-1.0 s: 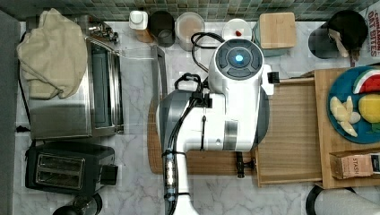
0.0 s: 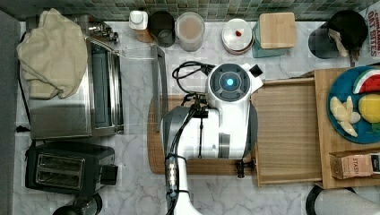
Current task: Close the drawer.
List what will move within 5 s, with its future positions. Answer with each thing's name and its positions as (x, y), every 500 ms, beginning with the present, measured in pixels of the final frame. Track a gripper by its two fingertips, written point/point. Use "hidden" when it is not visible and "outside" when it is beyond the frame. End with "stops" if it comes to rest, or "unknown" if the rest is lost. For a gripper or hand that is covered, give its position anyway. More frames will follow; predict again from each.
wooden drawer with black handle: (286, 132) (286, 132) (286, 132) (286, 132) (289, 132) (296, 131) (322, 130) (342, 129) stops
gripper: (225, 105)/(219, 104) (219, 119)/(214, 119) (220, 124)/(215, 124) (223, 123)/(218, 123) (228, 128)/(223, 128) (241, 127)/(237, 127) (266, 124)/(261, 125) (295, 122)/(290, 122) stops

